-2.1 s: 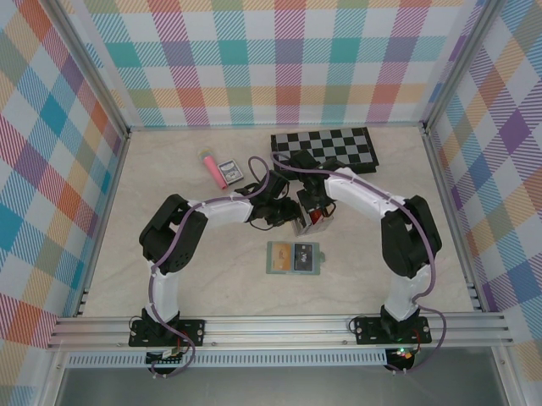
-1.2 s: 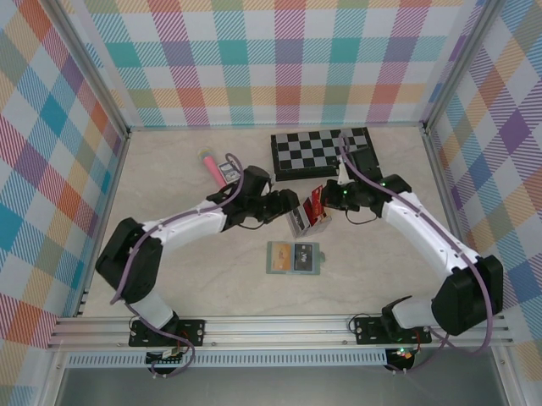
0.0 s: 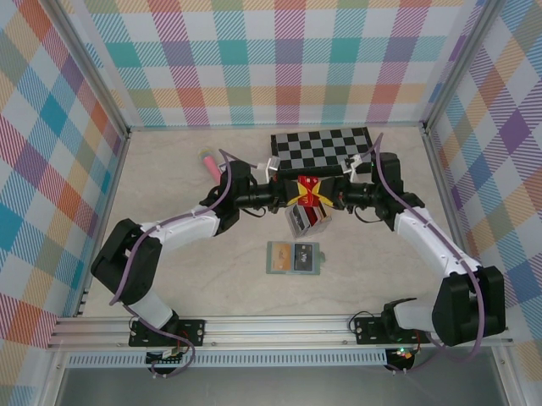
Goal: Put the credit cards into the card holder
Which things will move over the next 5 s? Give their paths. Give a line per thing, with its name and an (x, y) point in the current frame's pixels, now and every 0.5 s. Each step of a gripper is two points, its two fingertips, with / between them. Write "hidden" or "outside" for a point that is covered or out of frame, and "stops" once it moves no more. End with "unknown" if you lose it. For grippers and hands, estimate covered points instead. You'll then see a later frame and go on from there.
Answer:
red credit card: (308, 191) (312, 222) (316, 253) (317, 258) (314, 255) (318, 254) (317, 251) (311, 248) (303, 245) (296, 246) (296, 245)
robot's left gripper: (305, 192)/(305, 192) (297, 204)/(303, 196) (261, 251)/(276, 246) (260, 257)/(275, 253) (261, 258)/(272, 256) (261, 259)/(270, 256) (261, 259)/(270, 256) (261, 258)/(270, 256) (261, 254)/(277, 250) (263, 251)/(279, 247) (255, 250)/(272, 245)
robot's right gripper: (312, 191)/(314, 194) (316, 198)/(316, 199) (316, 257)/(317, 257) (318, 255)/(319, 255) (316, 253)/(317, 253) (319, 251)/(320, 252) (316, 252)/(318, 253) (311, 246)/(312, 247) (303, 244)/(305, 245) (297, 244)/(299, 245) (298, 243)/(300, 243)

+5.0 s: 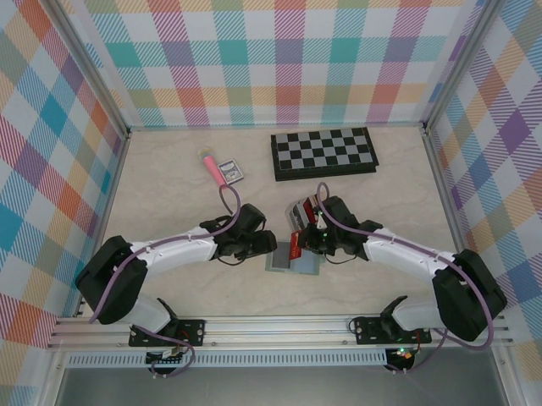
red credit card: (296, 245) (296, 252) (294, 252) (291, 253) (291, 254) (289, 255) (286, 255) stops
robot's left gripper: (254, 250)/(272, 245) (259, 256)/(275, 252) (261, 256)/(272, 254) (264, 256)/(270, 255) (266, 256)/(272, 254) (267, 256)/(272, 255) (268, 256)/(274, 255) (269, 256)/(275, 255) (261, 257)/(273, 254) (262, 237)/(276, 232) (261, 232)/(274, 224)
robot's right gripper: (298, 243)/(300, 243) (299, 250)/(301, 251) (295, 251)/(296, 251) (293, 251)/(294, 252) (294, 253)/(295, 253) (291, 254)/(292, 255) (292, 254)/(297, 256) (288, 254)/(291, 255) (295, 250)/(302, 253) (301, 214)/(308, 214) (294, 209)/(303, 207)

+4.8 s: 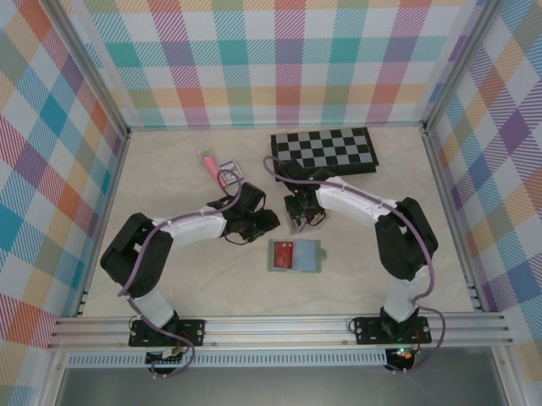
black credit card: (297, 217) (298, 217) (301, 217) (303, 217) (305, 216) (301, 206) (299, 209) (294, 207) (290, 224) (287, 241) (284, 250)
orange credit card: hidden (320, 208) (323, 208) (324, 208) (326, 208) (331, 206) hidden hidden hidden (330, 202) (330, 202)
orange credit card: hidden (322, 207) (324, 207) (326, 207) (328, 207) (333, 205) hidden hidden hidden (332, 201) (332, 201)
clear plastic box of cards: (307, 212) (307, 213) (310, 213) (312, 212) (315, 212) stops
robot's left gripper: (263, 232)/(275, 225) (261, 231)/(274, 223) (262, 231)/(274, 223) (262, 231)/(274, 224) (263, 233)/(275, 225) (262, 232)/(274, 224) (275, 215)/(283, 205) (286, 209)/(290, 203) (288, 207)/(288, 207) (285, 246)/(285, 246) (280, 247)/(280, 247)
robot's right gripper: (296, 211)/(304, 210) (294, 210)/(303, 206) (300, 207)/(307, 204) (302, 206)/(307, 203) (304, 204)/(307, 203) (301, 195)/(302, 195) (309, 199)/(309, 199) (302, 200)/(302, 200) (305, 203)/(308, 206) (306, 245)/(313, 246) (300, 252)/(302, 252)

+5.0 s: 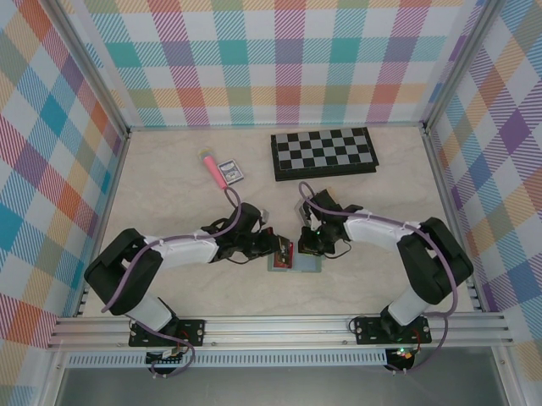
black credit card: (284, 250) (281, 252) (279, 252) (286, 252) (291, 252) (293, 251) (293, 252) (294, 252) (296, 253) (298, 254) (300, 256)
robot's left gripper: (280, 247)/(280, 247) (276, 250)/(276, 250) (274, 250)/(274, 250) (286, 247)/(286, 247) (286, 249)/(286, 249) (291, 247)/(291, 247) (290, 248)/(290, 248) (291, 249)/(291, 249) (292, 252)/(292, 252) (293, 252)/(293, 252) (298, 252)/(298, 252)
robot's right gripper: (300, 252)/(302, 252) (305, 250)/(306, 250) (314, 253)/(317, 253) (318, 248)/(330, 251) (316, 250)/(322, 252) (317, 256)/(320, 256) stops

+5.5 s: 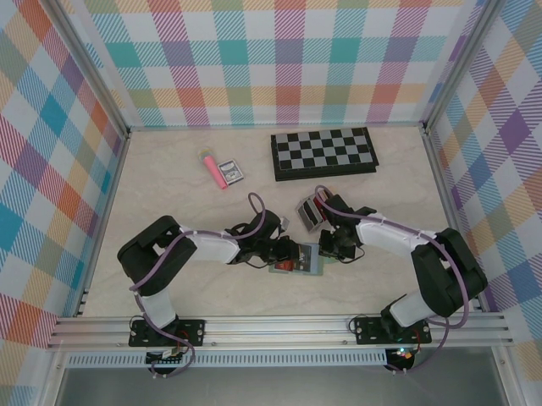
orange credit card: (330, 200) (330, 200) (330, 200) (330, 200) (330, 200) (328, 202) (319, 207) (310, 211) stops
orange credit card: (332, 200) (332, 200) (332, 200) (332, 200) (332, 200) (330, 201) (321, 206) (312, 210) stops
clear plastic box of cards: (319, 211) (319, 211) (319, 211) (319, 211) (319, 211) (317, 212) (307, 215) (298, 217) stops
robot's left gripper: (296, 256)/(299, 256) (292, 256)/(301, 255) (297, 257)/(303, 257) (295, 257)/(306, 256) (276, 241)/(292, 238) (267, 237)/(282, 232) (264, 233)/(278, 226) (272, 224)/(284, 217) stops
robot's right gripper: (323, 254)/(329, 255) (322, 257)/(326, 258) (320, 257)/(324, 258) (322, 255)/(327, 256) (323, 206)/(339, 208) (321, 193)/(342, 199) (300, 200)/(317, 207) (310, 200)/(329, 204) (307, 203)/(326, 200) (309, 209)/(326, 205) (312, 205)/(327, 201)

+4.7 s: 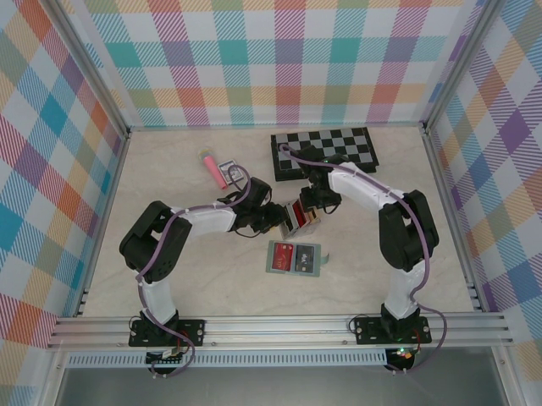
orange credit card: (310, 211) (311, 211) (311, 210) (308, 206) (304, 198) (297, 193) stops
orange credit card: (312, 210) (312, 210) (312, 209) (309, 205) (305, 198) (299, 192) (297, 189) (298, 190) (297, 188) (302, 186) (315, 187)
robot's left gripper: (276, 223)/(284, 219) (277, 223)/(284, 219) (277, 223)/(284, 219) (276, 224)/(284, 219) (273, 219)/(285, 212) (285, 197)/(293, 185) (295, 188)/(297, 183) (295, 187)/(295, 186) (295, 186)/(296, 183) (295, 185)/(295, 182) (290, 188)/(290, 188)
robot's right gripper: (311, 207)/(328, 203) (312, 205)/(325, 201) (315, 203)/(319, 201) (313, 198)/(313, 198) (313, 199)/(313, 199) (305, 190)/(306, 190) (304, 189)/(304, 189) (301, 190)/(305, 193) (299, 189)/(301, 192) (306, 185)/(308, 187) (319, 188)/(320, 188)

